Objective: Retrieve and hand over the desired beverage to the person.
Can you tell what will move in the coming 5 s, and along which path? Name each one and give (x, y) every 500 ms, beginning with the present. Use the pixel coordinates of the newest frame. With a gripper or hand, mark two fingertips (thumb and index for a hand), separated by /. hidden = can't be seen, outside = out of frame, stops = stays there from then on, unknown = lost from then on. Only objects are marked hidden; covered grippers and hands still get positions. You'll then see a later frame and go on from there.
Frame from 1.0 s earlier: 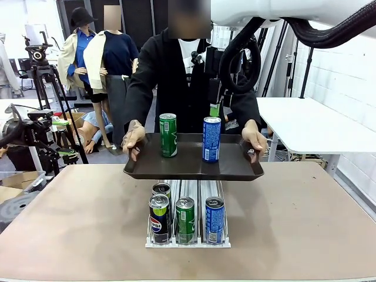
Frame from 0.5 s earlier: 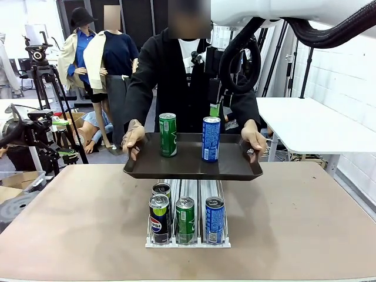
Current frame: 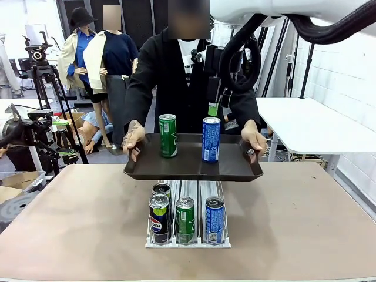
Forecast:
dark brown tray: (193, 157) (191, 153) (200, 137) (215, 112) (250, 99) (272, 102) (291, 109) (299, 113) stops
green soda can: (168, 136) (167, 133) (176, 118) (193, 96) (233, 87) (261, 94) (286, 103) (298, 108) (302, 109) stops
blue drink can: (211, 140) (209, 136) (215, 121) (227, 96) (255, 86) (272, 91) (286, 99) (295, 103) (299, 105) stops
hand on the left: (126, 150)/(135, 160) (125, 147)/(135, 157) (141, 131)/(148, 141) (167, 106)/(171, 117) (221, 98)/(224, 107) (259, 105)/(261, 112) (291, 114)/(292, 120) (307, 119)/(307, 124) (311, 120)/(310, 125) (267, 127)/(265, 133) (224, 143)/(220, 150)
hand on the right: (260, 149)/(252, 162) (258, 145)/(250, 158) (258, 128)/(252, 140) (261, 102)/(257, 112) (273, 89)/(272, 96) (279, 92)/(278, 97) (283, 98)/(281, 102) outside outside (281, 100)/(278, 104) outside
robot's right gripper: (225, 107)/(213, 115) (234, 117)/(224, 117) (260, 126)/(249, 122) (291, 143)/(279, 135) (293, 149)/(288, 136) (287, 153)/(288, 135) (294, 158)/(301, 137) stops

